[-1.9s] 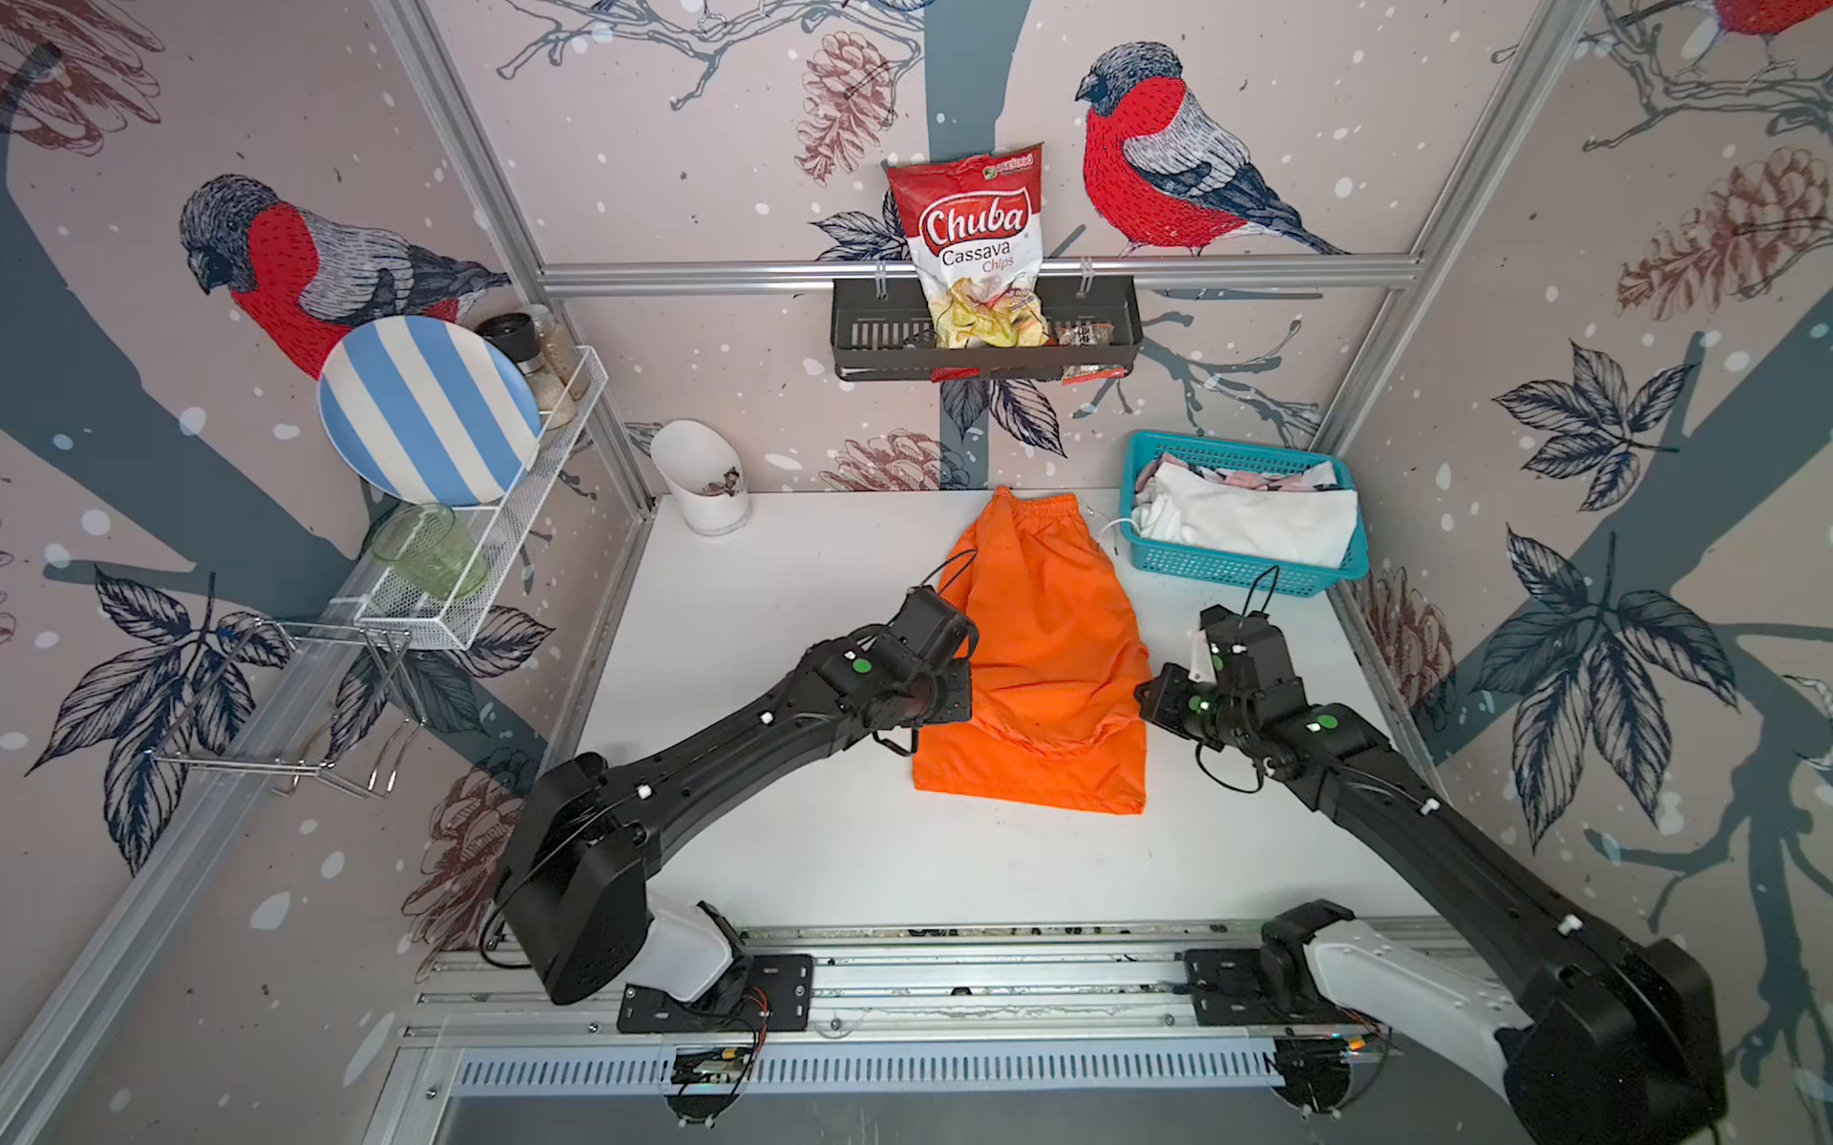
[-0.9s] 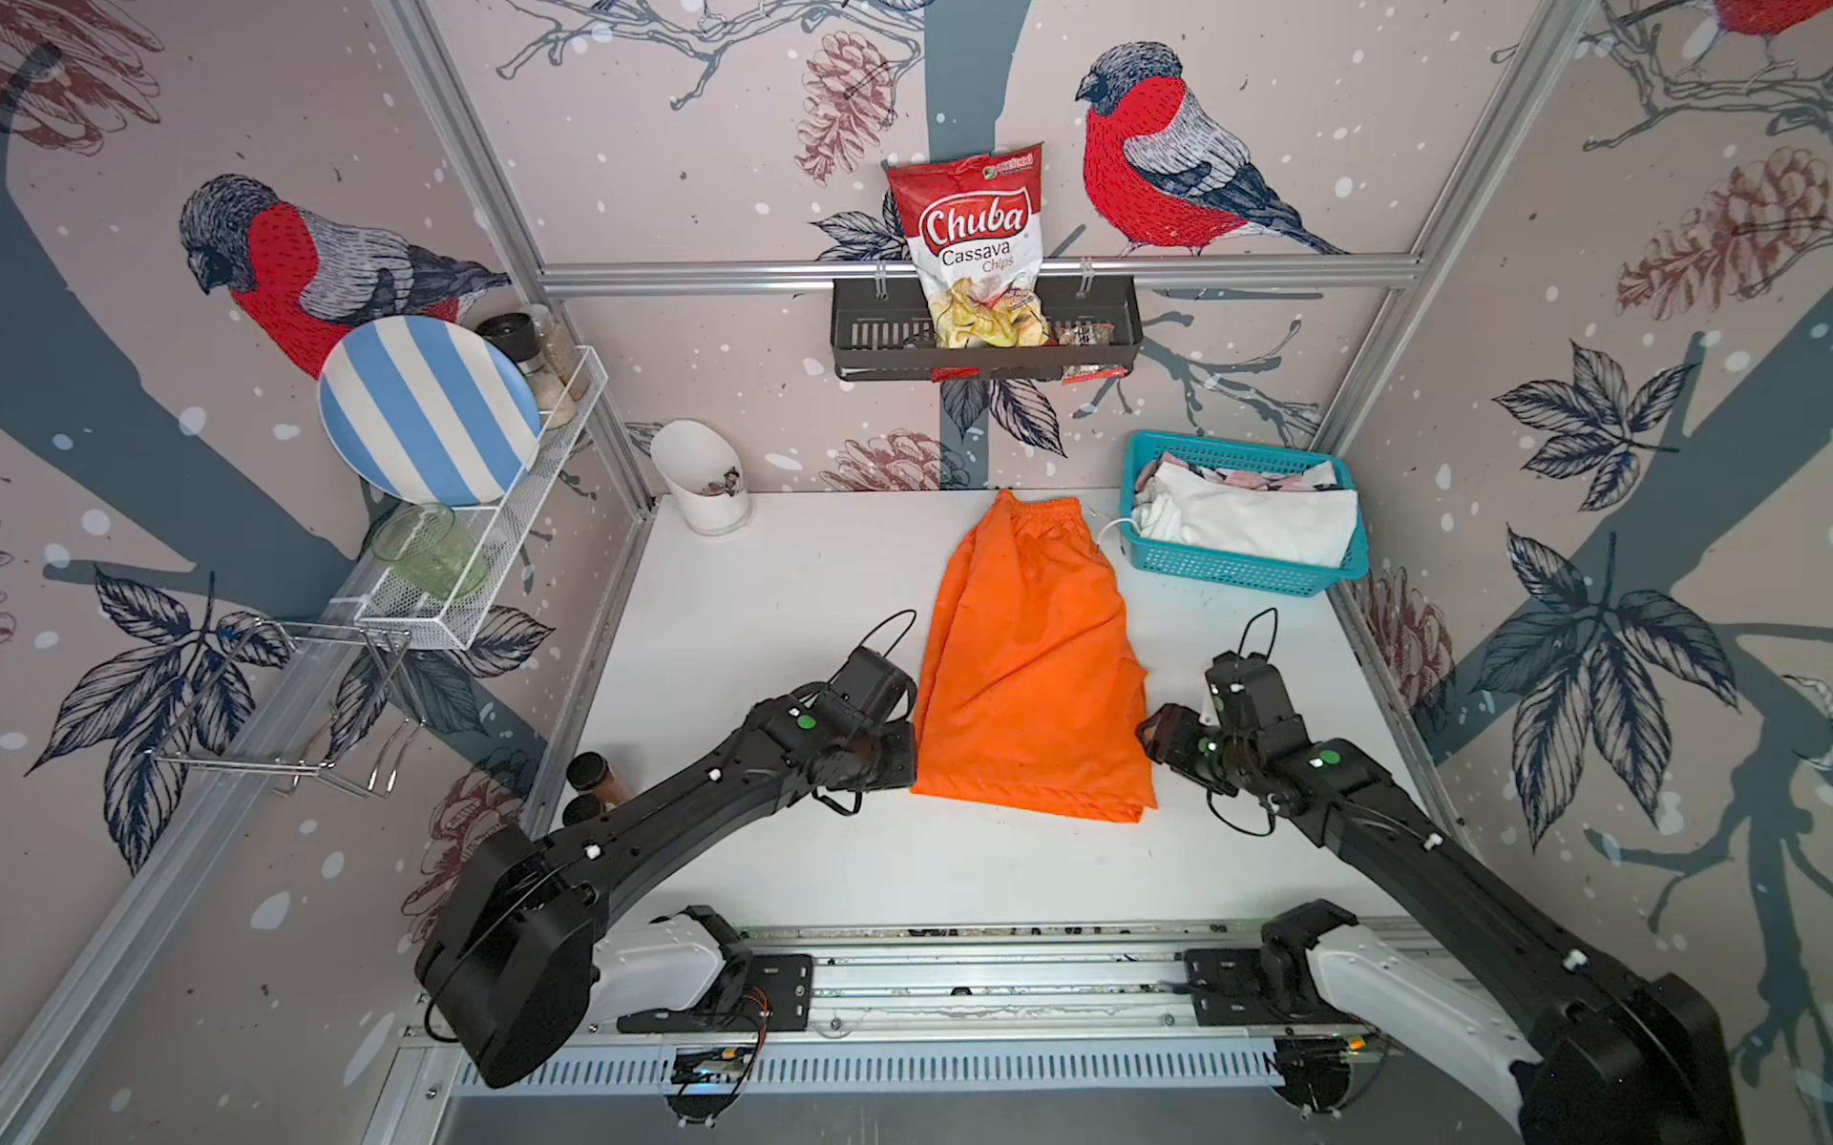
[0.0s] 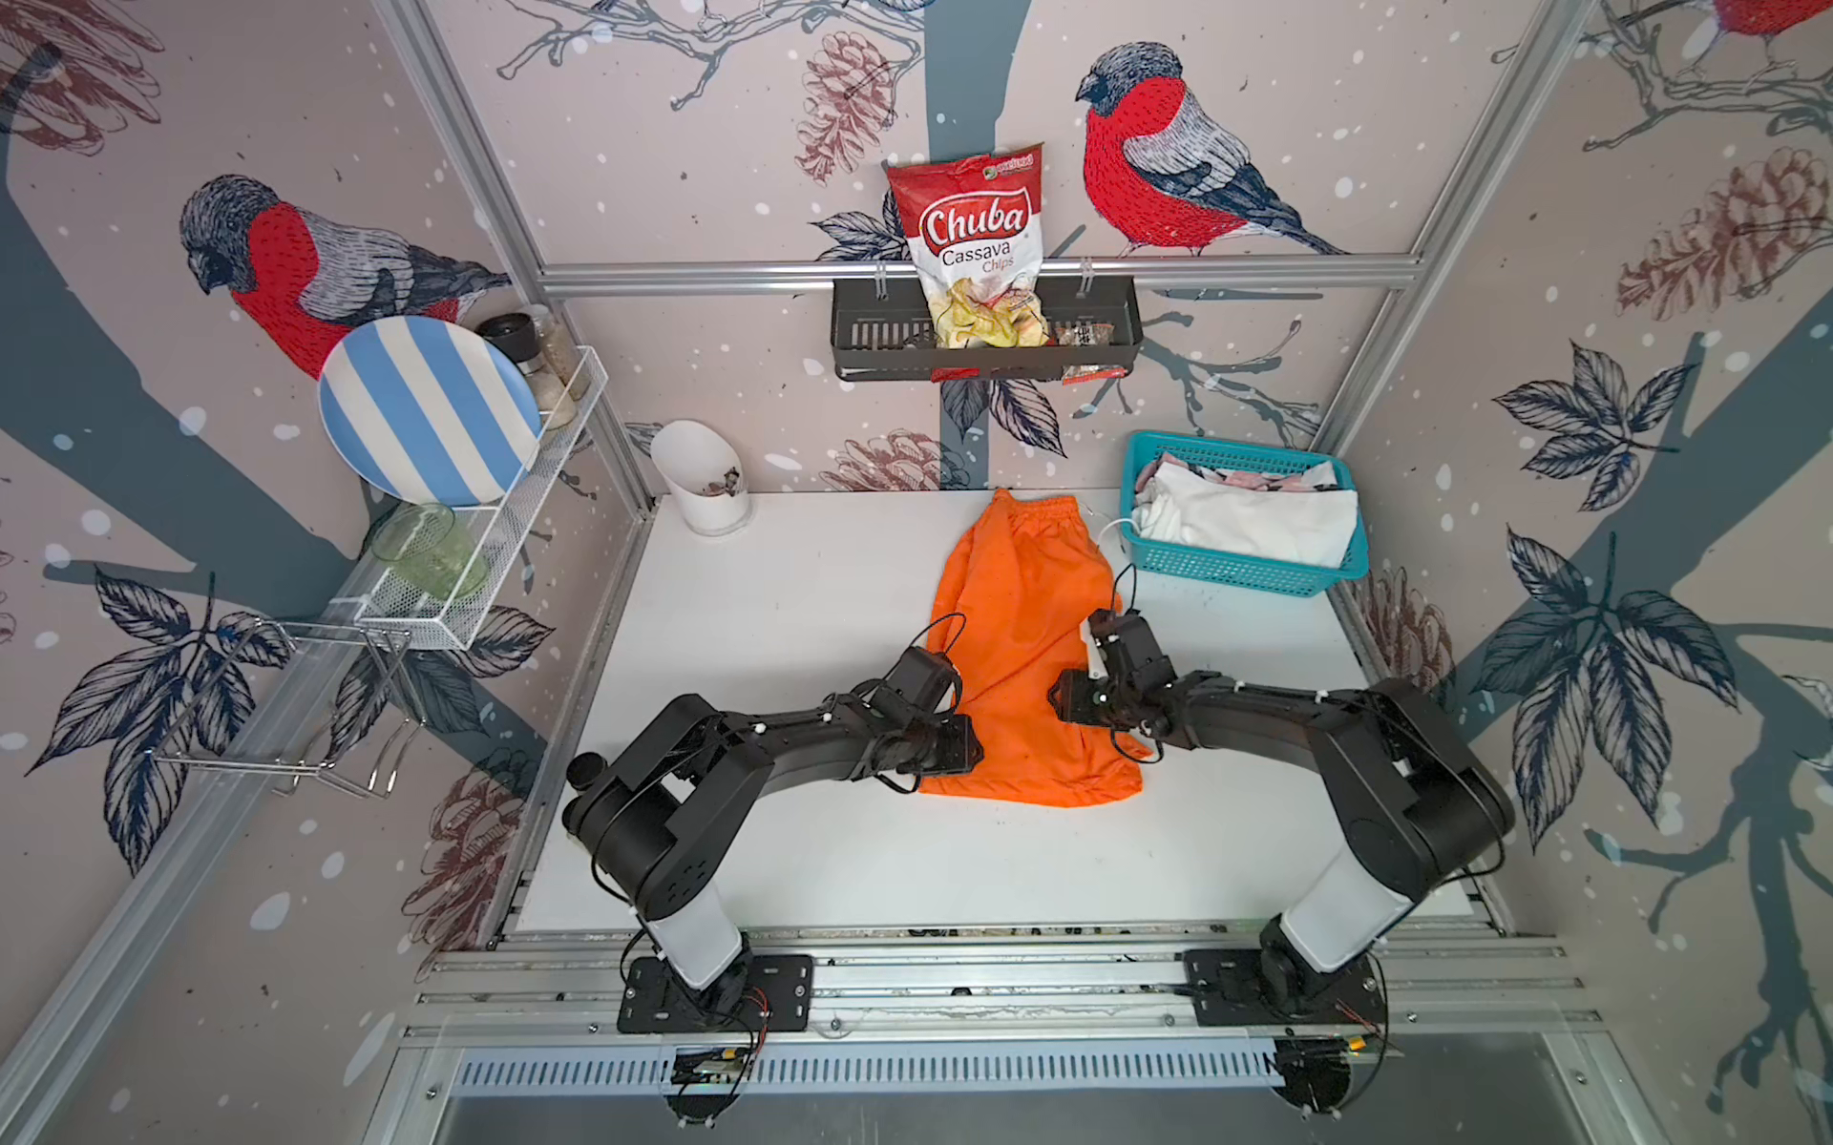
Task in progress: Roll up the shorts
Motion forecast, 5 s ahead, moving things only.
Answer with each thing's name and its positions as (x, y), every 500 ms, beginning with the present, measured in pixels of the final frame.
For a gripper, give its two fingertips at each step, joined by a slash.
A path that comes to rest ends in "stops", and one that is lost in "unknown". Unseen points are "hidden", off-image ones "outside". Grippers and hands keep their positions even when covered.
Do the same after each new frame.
orange shorts: (1031, 658) (980, 678) (977, 681) (988, 697) (1001, 710) (1018, 714) (1011, 700) (966, 692) (942, 693) (942, 690) (957, 674)
robot's left gripper: (957, 763)/(976, 761) (885, 711)/(903, 705) (929, 738)/(949, 736) (901, 780)/(922, 775) (859, 716)/(883, 709) (887, 695)/(907, 690) (884, 693)/(903, 688) (873, 592)/(888, 587) (868, 561)/(886, 555) (907, 665)/(928, 662) (888, 731)/(908, 727)
robot's right gripper: (1050, 708)/(1078, 711) (914, 756)/(943, 757) (1076, 637)/(1104, 648) (1091, 630)/(1117, 638) (1160, 709)/(1189, 723) (1133, 677)/(1163, 689) (1156, 706)/(1184, 719) (1046, 782)/(1073, 787) (1062, 706)/(1089, 717) (1082, 709)/(1106, 719) (1109, 723)/(1123, 730)

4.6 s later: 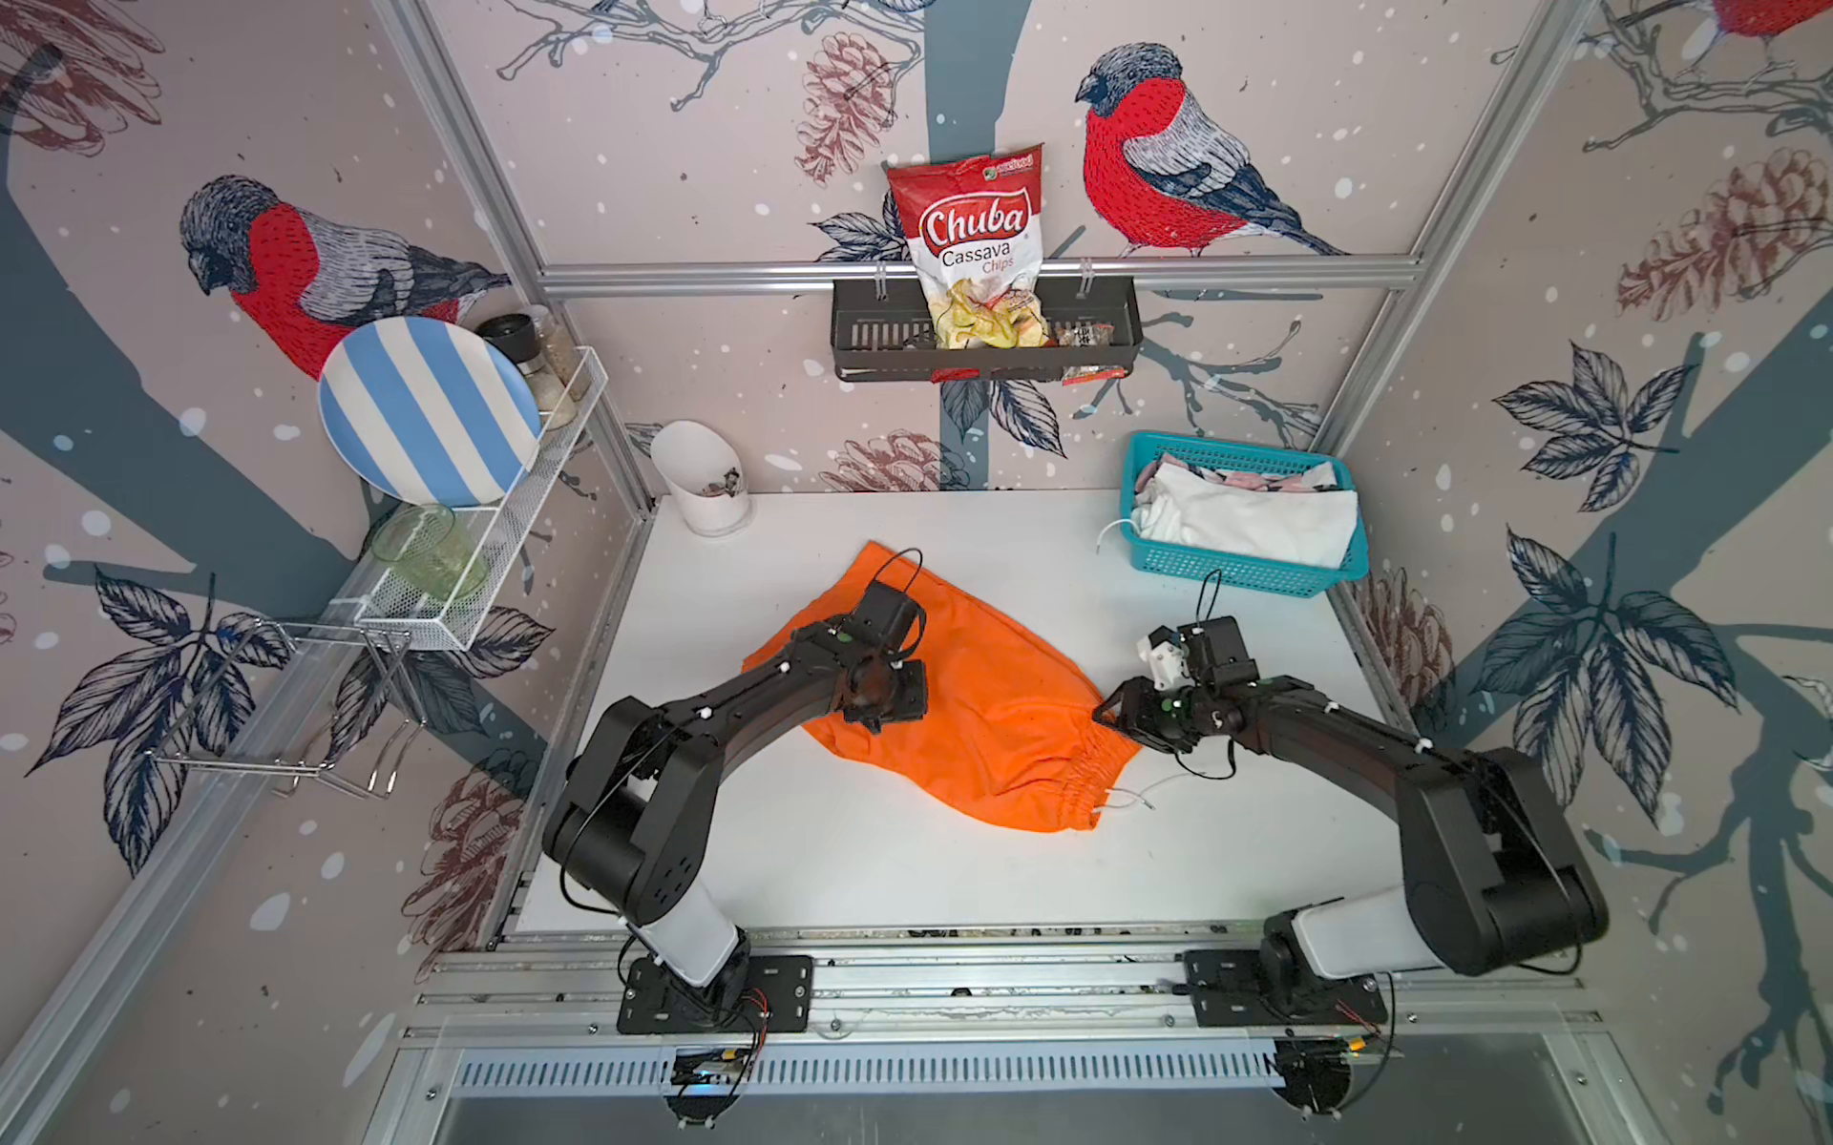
orange shorts: (942, 690) (961, 670) (980, 650) (980, 652) (978, 650) (974, 645) (967, 641) (960, 638) stops
robot's left gripper: (898, 706)/(920, 703) (893, 703)/(912, 699) (886, 616)/(904, 612) (925, 759)/(944, 758) (904, 782)/(924, 780) (909, 749)/(931, 748) (910, 786)/(929, 785) (873, 770)/(893, 769) (876, 766)/(896, 765) (878, 760)/(897, 760) (875, 744)/(898, 743)
robot's right gripper: (1094, 715)/(1115, 726) (1111, 733)/(1125, 739) (1041, 731)/(1061, 738) (1036, 733)/(1053, 738) (1033, 721)/(1064, 727) (1033, 717)/(1085, 673) (1038, 767)/(1073, 699) (1026, 821)/(1032, 749) (995, 805)/(985, 744) (978, 804)/(962, 763) (962, 789)/(961, 786)

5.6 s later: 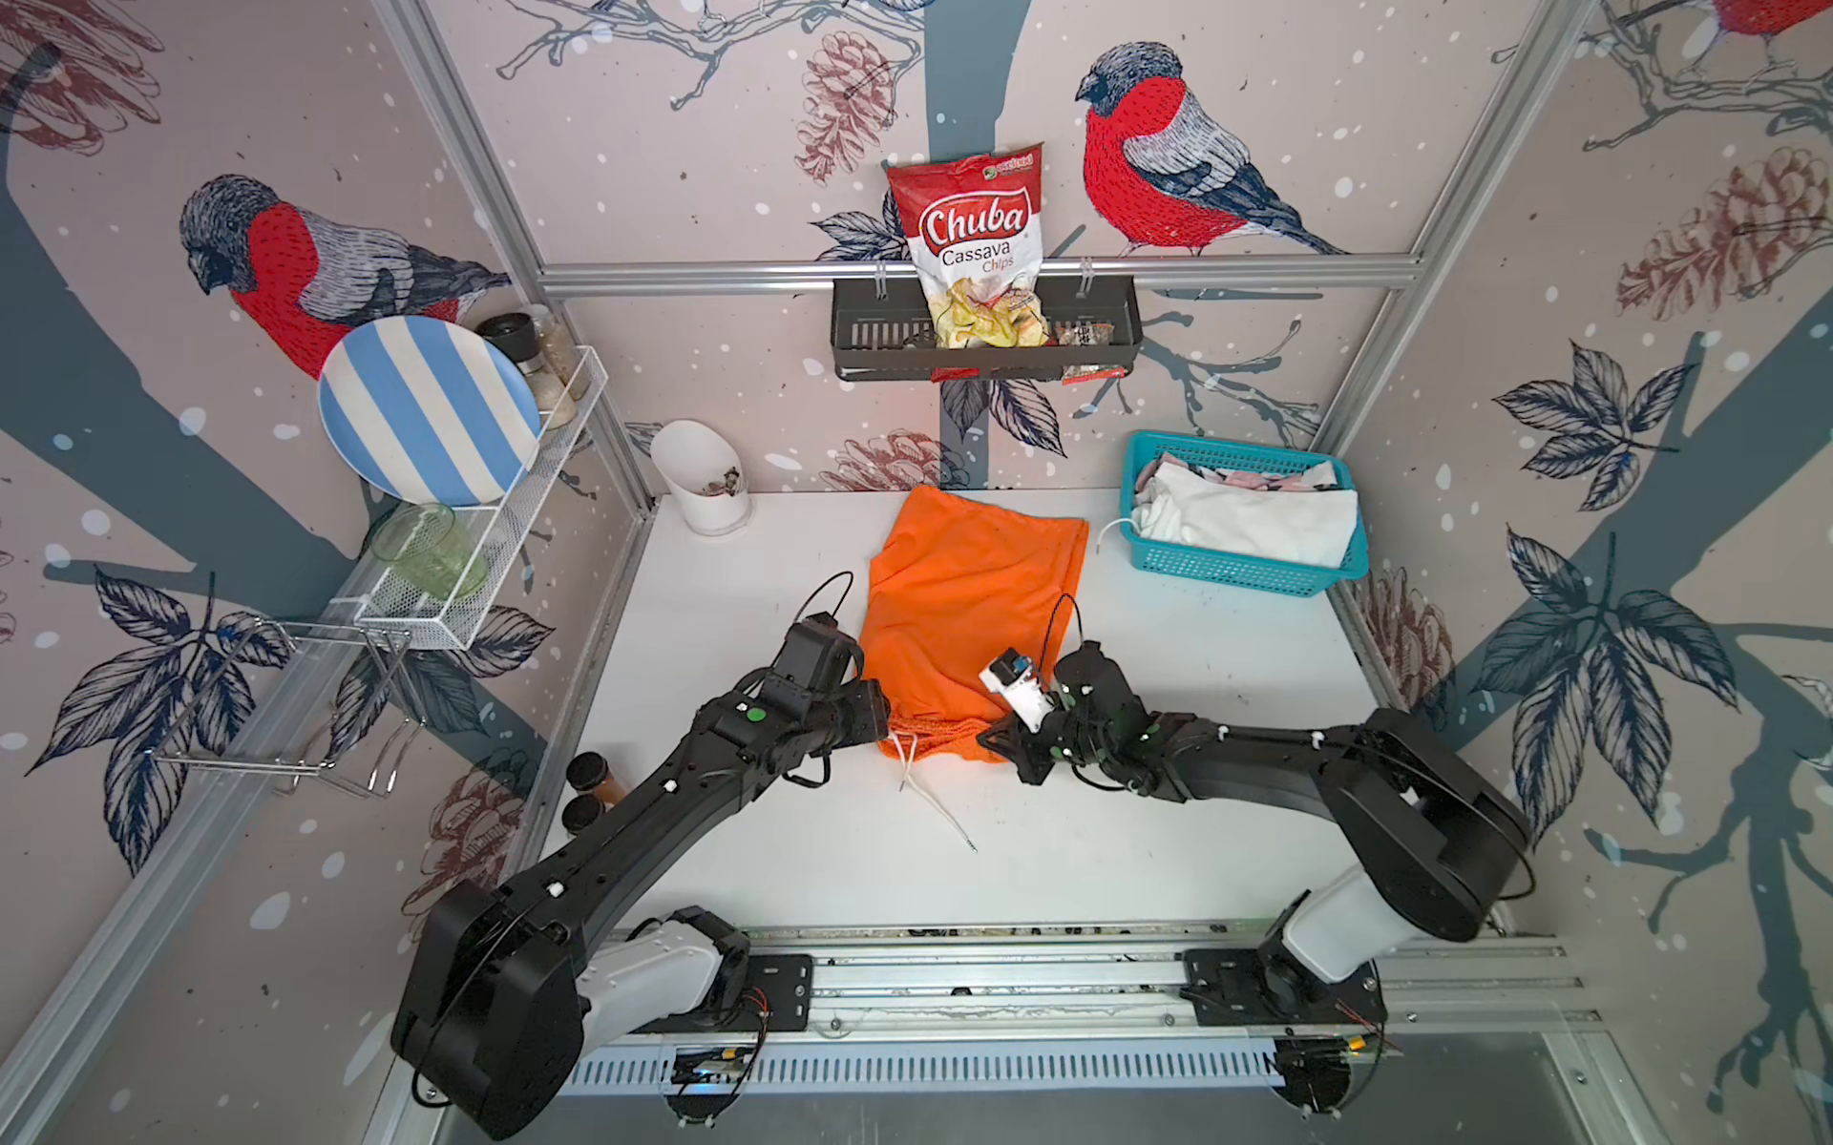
orange shorts: (968, 615) (970, 612) (972, 609) (975, 607) (977, 608) (974, 618) (968, 638) (968, 635) (971, 635) (967, 640) (965, 658)
robot's left gripper: (850, 714)/(887, 706) (883, 746)/(917, 733) (916, 699)/(927, 695) (914, 697)/(925, 693) (912, 693)/(925, 688) (876, 702)/(899, 694) (856, 757)/(897, 738) (875, 722)/(879, 720) (877, 722)/(879, 721) (878, 727)/(883, 725) (830, 709)/(866, 693)
robot's right gripper: (981, 739)/(983, 736) (979, 732)/(981, 732) (960, 719)/(986, 709) (935, 723)/(975, 677) (936, 724)/(955, 699) (931, 741)/(933, 740) (931, 750)/(933, 750) (926, 735)/(948, 732) (909, 786)/(949, 724) (933, 767)/(935, 762) (904, 786)/(908, 783)

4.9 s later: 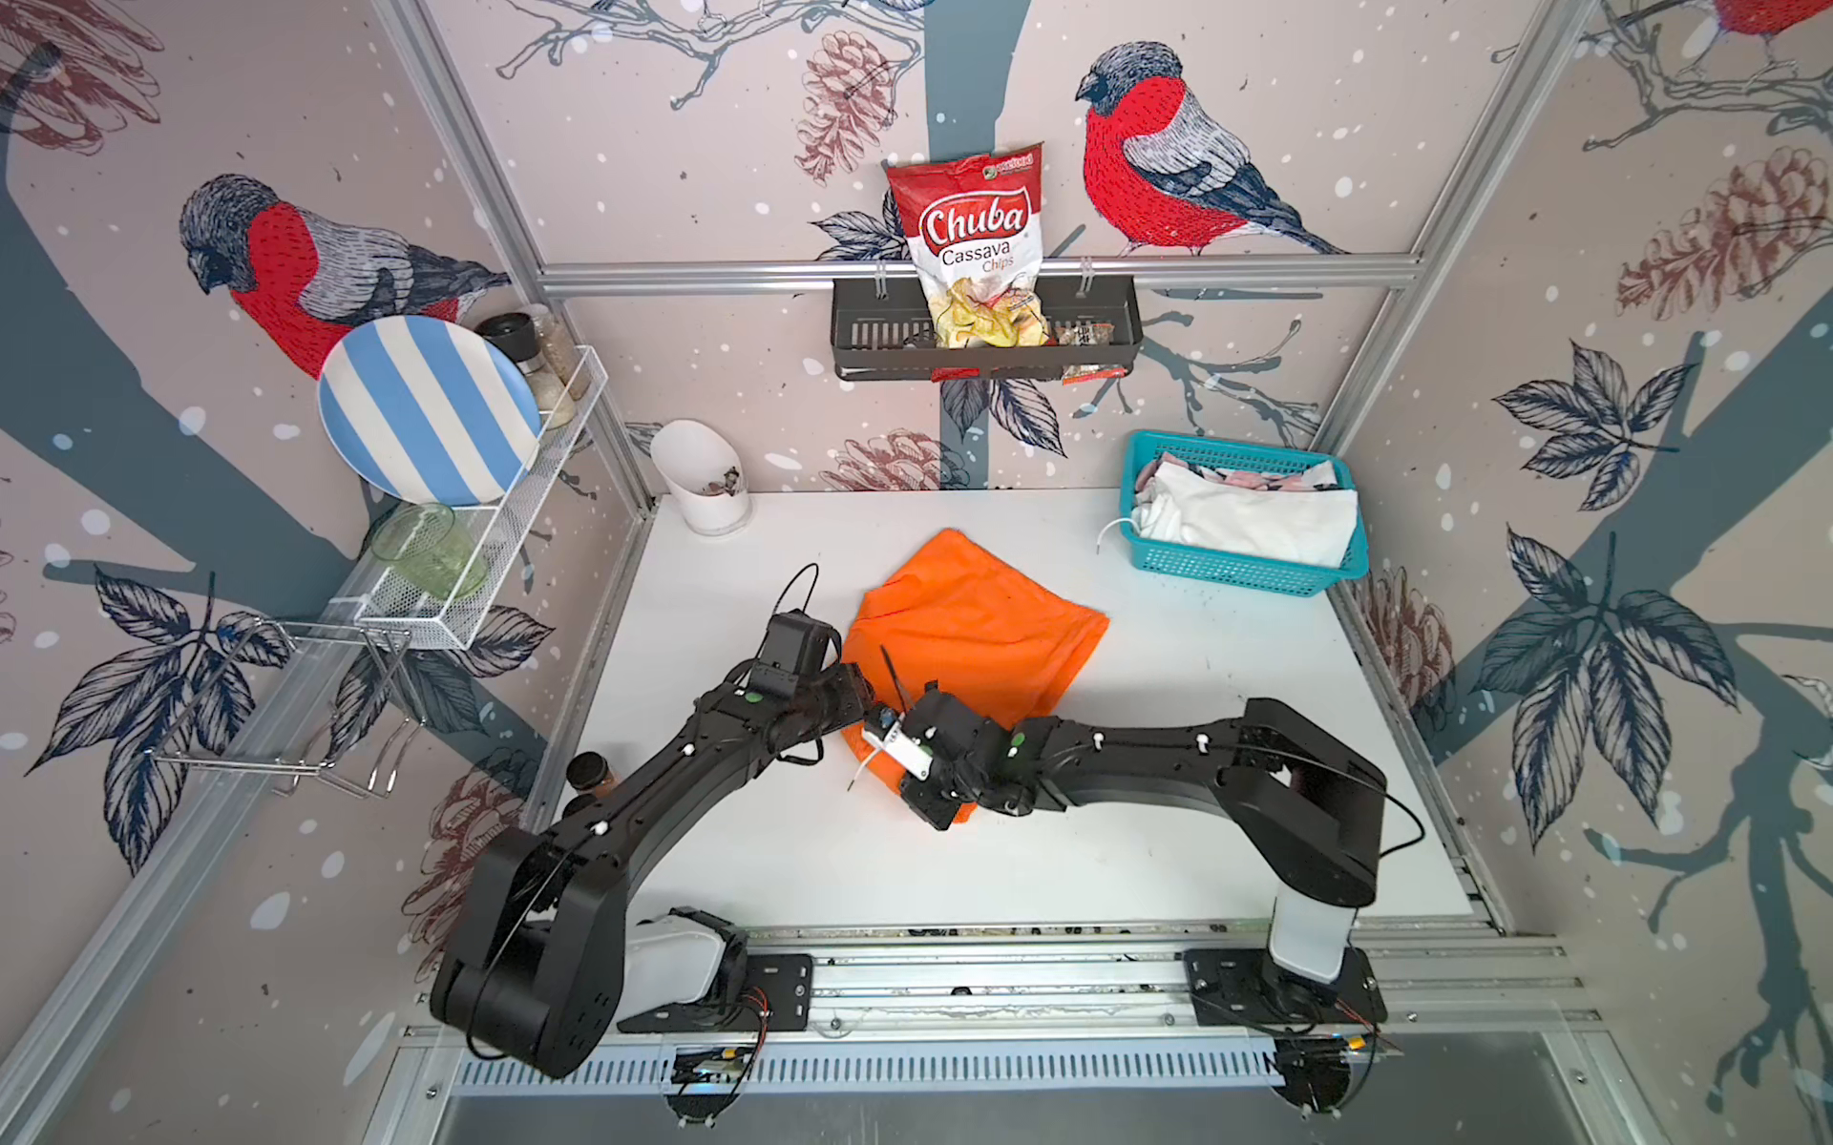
orange shorts: (965, 658) (965, 658) (987, 652) (997, 648) (996, 649) (986, 655) (971, 688) (959, 713) (968, 704) stops
robot's left gripper: (838, 707)/(872, 692) (826, 731)/(865, 715) (864, 706)/(903, 691) (873, 703)/(906, 693) (877, 696)/(910, 686) (869, 696)/(903, 685) (833, 681)/(876, 667) (827, 717)/(871, 701) (847, 725)/(889, 710) (843, 728)/(885, 715) (855, 698)/(897, 687)
robot's right gripper: (904, 785)/(907, 780) (930, 764)/(931, 766) (941, 750)/(943, 753) (921, 710)/(964, 708) (914, 769)/(965, 717) (939, 738)/(943, 734) (917, 781)/(920, 779) (945, 776)/(946, 777) (944, 746)/(963, 755) (939, 738)/(965, 730) (967, 770)/(973, 768)

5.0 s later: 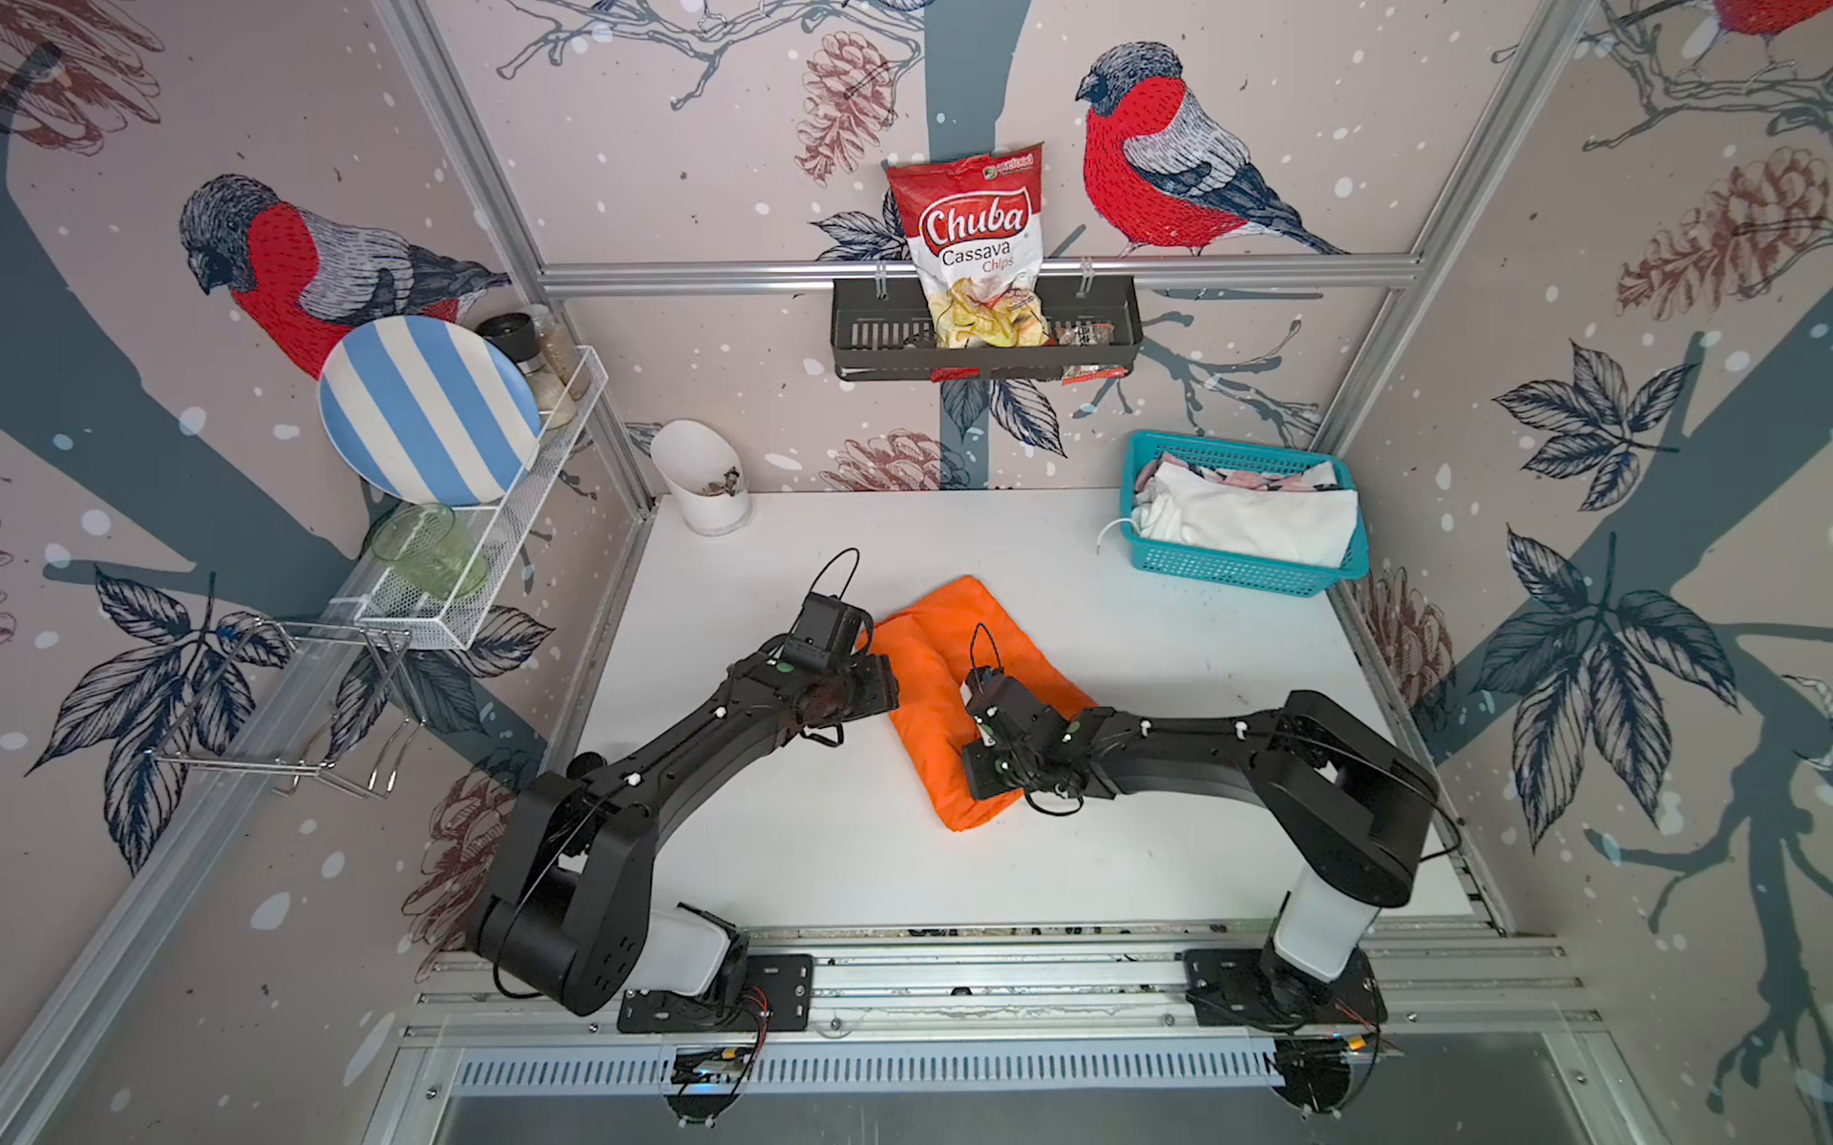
robot's left gripper: (855, 698)/(897, 687) (880, 678)/(921, 669) (863, 695)/(902, 688) (866, 696)/(904, 689) (841, 649)/(883, 640) (872, 673)/(915, 665) (884, 693)/(922, 687) (892, 680)/(928, 674) (883, 684)/(920, 677) (855, 665)/(916, 655) (868, 689)/(925, 668)
robot's right gripper: (967, 770)/(973, 768) (954, 758)/(970, 752) (888, 812)/(945, 758) (954, 773)/(978, 739) (967, 784)/(973, 780) (983, 774)/(987, 776) (994, 750)/(1034, 755) (957, 765)/(1019, 722) (1005, 755)/(1039, 722) (980, 775)/(990, 769) (964, 790)/(970, 791)

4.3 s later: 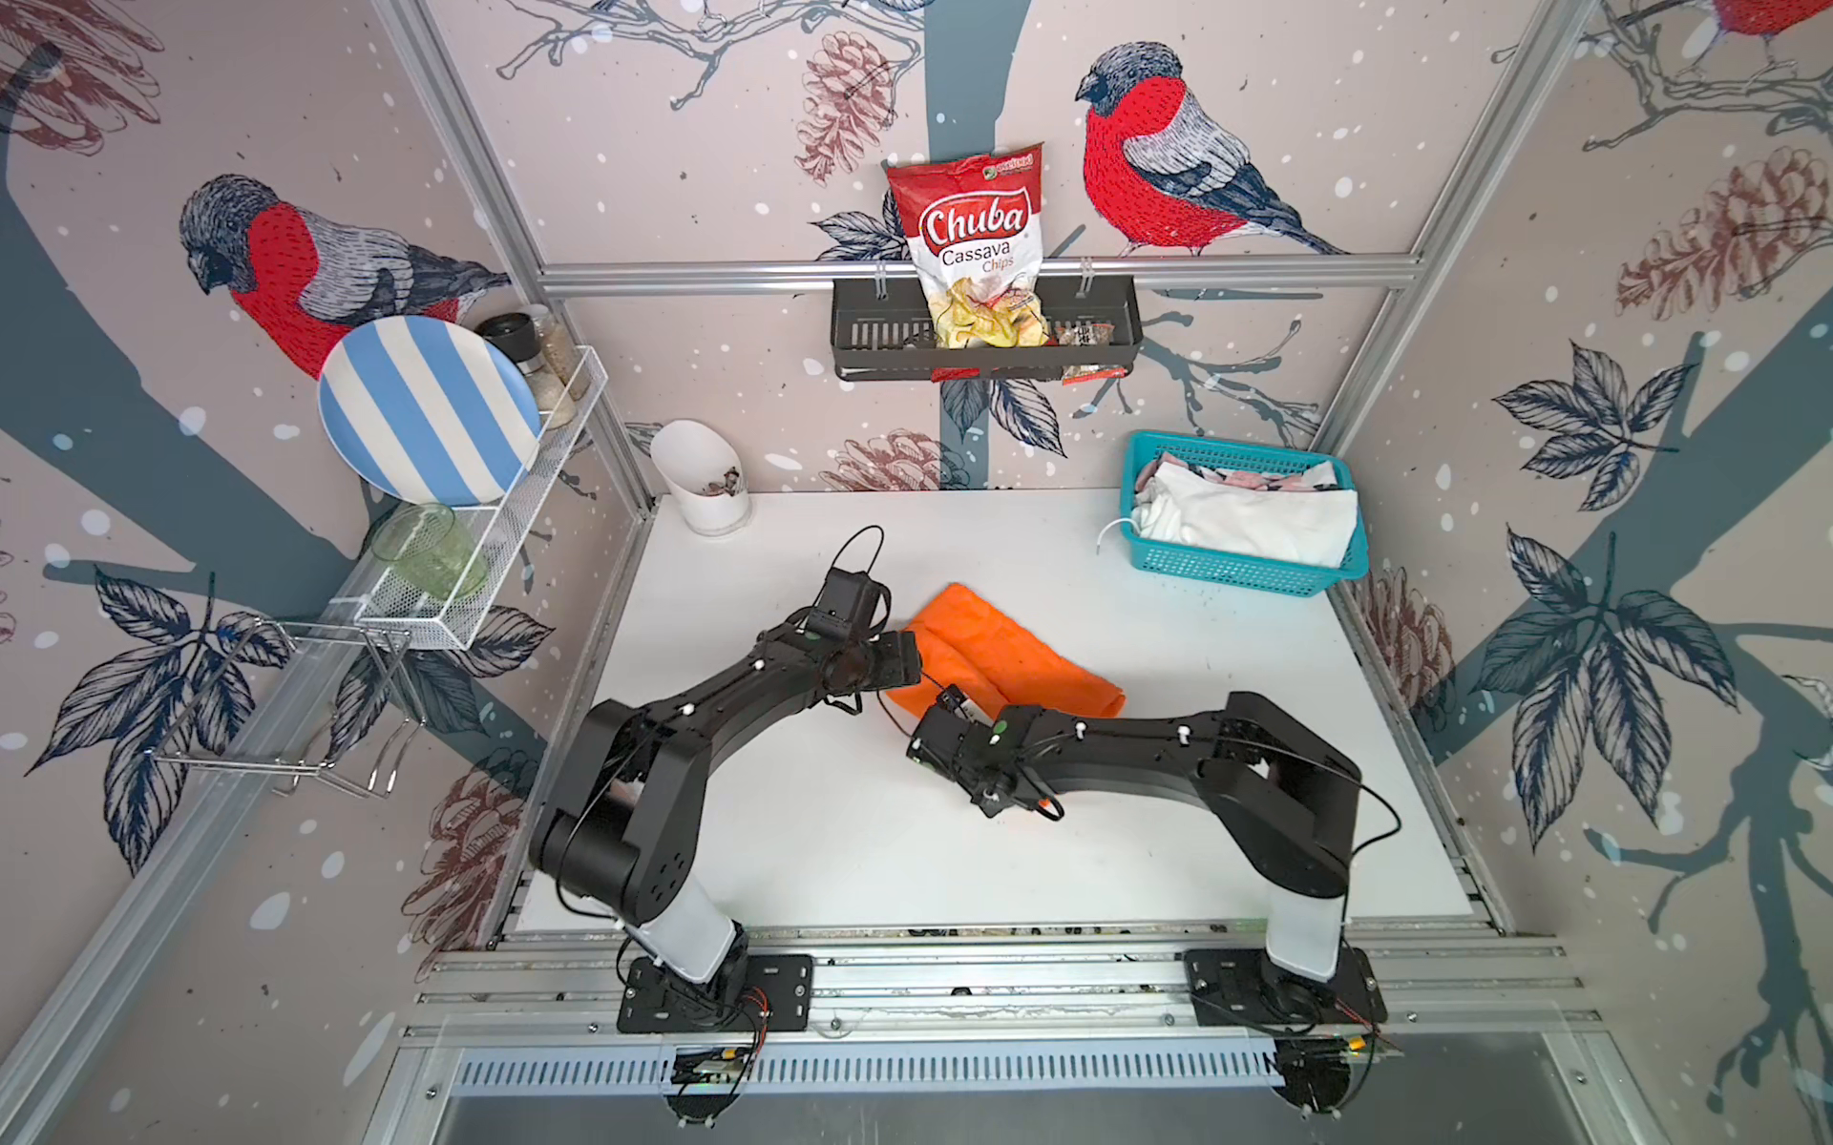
orange shorts: (997, 693) (982, 697) (968, 702) (954, 707) (947, 709) (937, 718) (937, 723) (952, 710) stops
robot's left gripper: (871, 671)/(919, 662) (852, 690)/(911, 672) (865, 685)/(902, 672) (859, 690)/(891, 680) (858, 689)/(899, 677) (829, 663)/(881, 649) (831, 660)/(885, 647) (866, 649)/(891, 645) (872, 647)/(898, 645) (870, 646)/(903, 643) (859, 595)/(907, 589)
robot's right gripper: (1005, 765)/(1013, 758) (961, 789)/(968, 788) (963, 767)/(981, 769) (934, 763)/(996, 722) (977, 778)/(996, 750) (943, 788)/(954, 779) (967, 783)/(973, 785) (978, 755)/(1002, 759) (986, 713)/(1021, 702) (1020, 748)/(1032, 746) (975, 704)/(1021, 686)

